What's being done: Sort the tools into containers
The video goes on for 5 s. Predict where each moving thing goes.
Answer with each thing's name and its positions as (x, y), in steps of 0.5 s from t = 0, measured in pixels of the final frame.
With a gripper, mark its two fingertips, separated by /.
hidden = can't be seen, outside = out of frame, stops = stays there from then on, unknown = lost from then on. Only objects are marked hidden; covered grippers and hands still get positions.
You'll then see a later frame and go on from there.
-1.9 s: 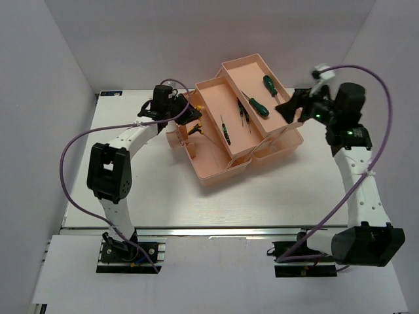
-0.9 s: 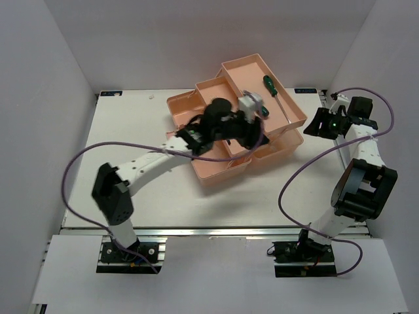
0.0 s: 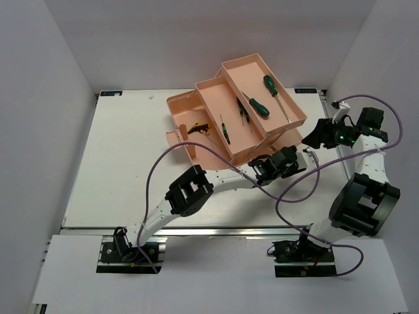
robot's left gripper: (286, 154)/(291, 164) (281, 157)/(281, 157) (281, 115)/(281, 115) (286, 154)/(289, 158) (286, 150)/(292, 158) (273, 162)/(273, 162) (285, 138)/(290, 145) (286, 141)/(293, 151) (284, 144)/(287, 148) (282, 144)/(286, 150) (276, 141)/(282, 150)
robot's right gripper: (303, 140)/(314, 138) (302, 140)/(314, 137) (309, 137)/(324, 136) (307, 137)/(324, 136) (306, 139)/(322, 138) stops

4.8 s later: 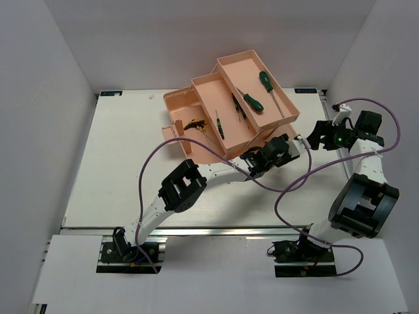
robot's left gripper: (279, 142)/(285, 152) (276, 139)/(282, 147) (276, 138)/(281, 147) (278, 135)/(284, 145) (276, 132)/(283, 142) (277, 139)/(282, 148) (275, 144)/(276, 145) (275, 144)/(276, 145) (270, 142)/(271, 143) (271, 134)/(272, 135) (268, 131)/(271, 134)
robot's right gripper: (304, 141)/(320, 140) (304, 142)/(320, 141) (304, 142)/(320, 141) (304, 142)/(320, 141) (304, 142)/(320, 141) (304, 142)/(320, 141) (304, 142)/(320, 141) (304, 142)/(320, 141) (297, 145)/(312, 145) (279, 144)/(288, 148) (260, 135)/(264, 139)

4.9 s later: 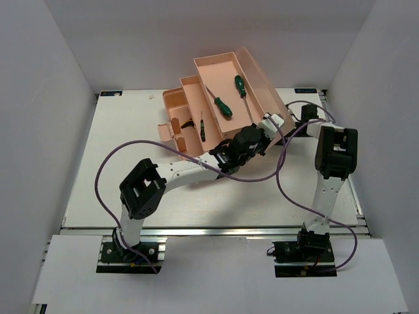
pink plastic toolbox: (225, 114) (225, 114) (224, 114) (221, 113) (214, 113) (209, 117) (204, 121) stops
robot's left gripper: (269, 133)/(270, 134) (268, 102)/(280, 109) (143, 116)/(148, 113) (164, 163)/(168, 160) (176, 155)/(179, 153) (172, 147)/(173, 146) (144, 166)/(147, 161) (157, 148)/(160, 144) (176, 135)/(177, 133) (178, 135)/(178, 132) (180, 135)/(180, 132)
robot's right gripper: (260, 137)/(265, 142) (259, 128)/(263, 132) (258, 126)/(263, 129) (256, 124)/(262, 125) (232, 109)/(247, 99) (225, 120)/(240, 107) (217, 106)/(233, 102) (208, 103)/(224, 100) (210, 105)/(224, 102) stops

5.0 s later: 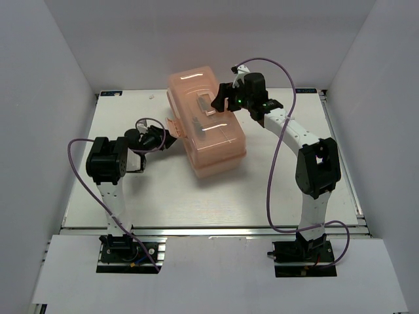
robot's left gripper: (180, 134)/(180, 132) (181, 137)/(181, 136) (178, 132)/(178, 131) (174, 136)/(178, 131) (168, 135)/(176, 129) (169, 134)/(177, 129) (174, 140)/(180, 136) (174, 139)/(180, 135) (175, 143)/(180, 140) (174, 141)/(180, 138) (176, 133)/(181, 130)

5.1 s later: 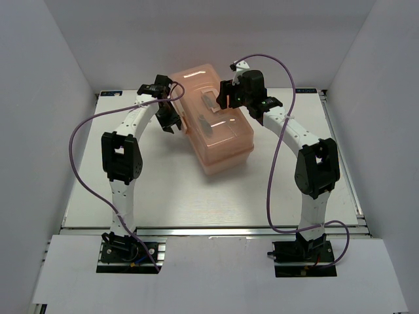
pink plastic toolbox: (211, 119) (211, 119) (211, 119) (211, 119) (211, 119) (200, 126) (199, 126) (200, 125) (206, 125) (226, 124) (252, 124)
robot's left gripper: (176, 132)/(181, 129) (176, 131)/(180, 128) (176, 128)/(180, 125) (181, 123)/(185, 120) (180, 115)/(183, 113) (166, 114)/(166, 114) (162, 146)/(162, 146) (173, 141)/(173, 141) (175, 139)/(175, 139) (190, 122)/(190, 122) (227, 135)/(227, 135)
robot's right gripper: (216, 101)/(229, 98) (216, 101)/(229, 98) (216, 101)/(229, 98) (216, 102)/(229, 98) (216, 102)/(229, 98) (204, 108)/(217, 103) (204, 108)/(216, 103) (204, 108)/(217, 103) (207, 108)/(223, 102) (238, 113)/(255, 108) (251, 125)/(253, 120)

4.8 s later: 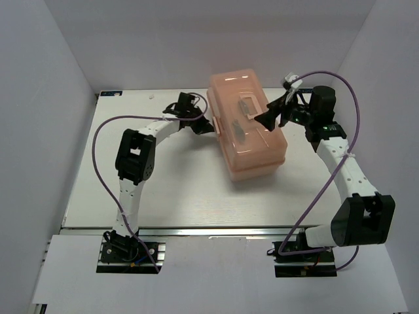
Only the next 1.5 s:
pink plastic toolbox: (247, 125) (265, 123) (275, 120) (281, 117)
robot's left gripper: (216, 130)/(216, 130) (229, 148)/(229, 148) (187, 119)/(193, 112) (182, 133)/(192, 128)
robot's right gripper: (254, 117)/(266, 105) (236, 154)/(236, 154) (265, 152)/(265, 152) (262, 155)/(272, 140)

